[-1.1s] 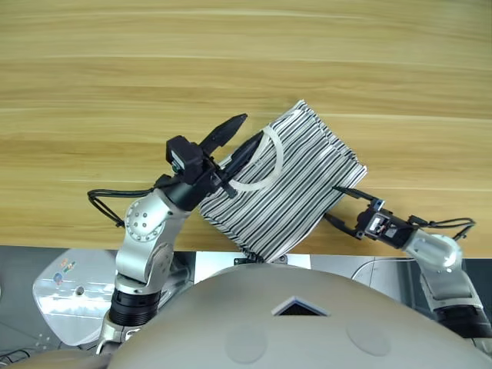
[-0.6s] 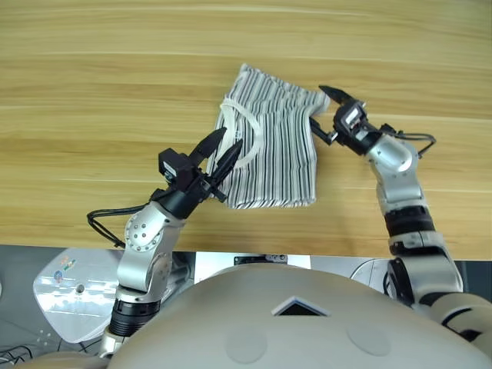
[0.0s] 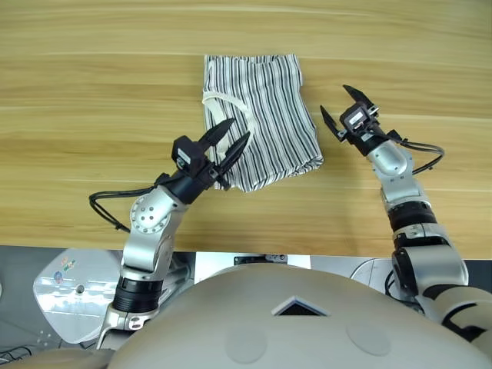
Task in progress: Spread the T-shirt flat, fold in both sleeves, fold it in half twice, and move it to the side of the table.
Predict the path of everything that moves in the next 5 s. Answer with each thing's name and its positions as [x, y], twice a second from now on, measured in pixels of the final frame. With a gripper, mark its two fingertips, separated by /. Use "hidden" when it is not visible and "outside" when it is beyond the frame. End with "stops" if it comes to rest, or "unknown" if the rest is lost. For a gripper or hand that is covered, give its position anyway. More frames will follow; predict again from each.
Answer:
black and white striped T-shirt: [258, 123] [256, 133] [255, 143] [254, 151] [255, 151] [256, 152] [258, 154] [259, 155] [259, 154] [258, 153] [256, 151]
left gripper: [234, 118]/[250, 131] [233, 111]/[248, 123] [231, 104]/[245, 115] [213, 98]/[229, 111] [143, 135]/[157, 151] [175, 163]/[183, 180] [207, 191]/[209, 208] [225, 196]/[221, 212] [225, 202]/[223, 216] [232, 200]/[229, 211] [238, 197]/[233, 204]
right gripper: [343, 85]/[321, 105] [325, 105]/[304, 125] [308, 125]/[288, 145] [310, 126]/[286, 148] [385, 117]/[359, 139] [349, 151]/[334, 174] [314, 185]/[310, 208] [303, 189]/[303, 214] [308, 192]/[309, 206] [307, 193]/[309, 203] [305, 192]/[308, 200]

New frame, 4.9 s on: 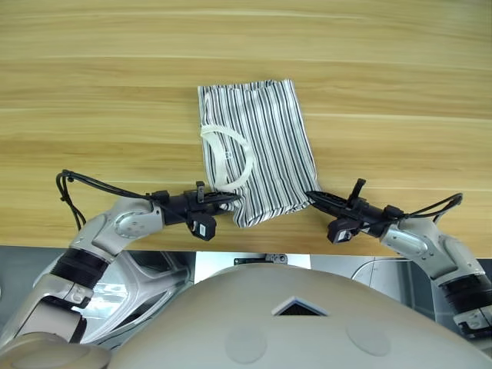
black and white striped T-shirt: [257, 151] [257, 160] [257, 171] [255, 142] [254, 138] [256, 131] [272, 112] [301, 93] [343, 100] [402, 122] [457, 143]
left gripper: [241, 197]/[235, 204] [233, 198]/[229, 207] [228, 196]/[226, 207] [211, 133]/[216, 141] [179, 113]/[200, 121] [147, 99]/[176, 102] [147, 90]/[176, 92] [145, 94]/[172, 94] [141, 85]/[170, 83] [138, 60]/[171, 59] [135, 36]/[172, 36]
right gripper: [305, 193]/[308, 201] [309, 191]/[311, 200] [314, 184]/[314, 195] [294, 98]/[292, 108] [314, 74]/[302, 83] [298, 76]/[289, 81] [285, 56]/[275, 60] [298, 40]/[287, 45] [316, 54]/[307, 57] [341, 41]/[329, 43] [365, 28]/[350, 30]

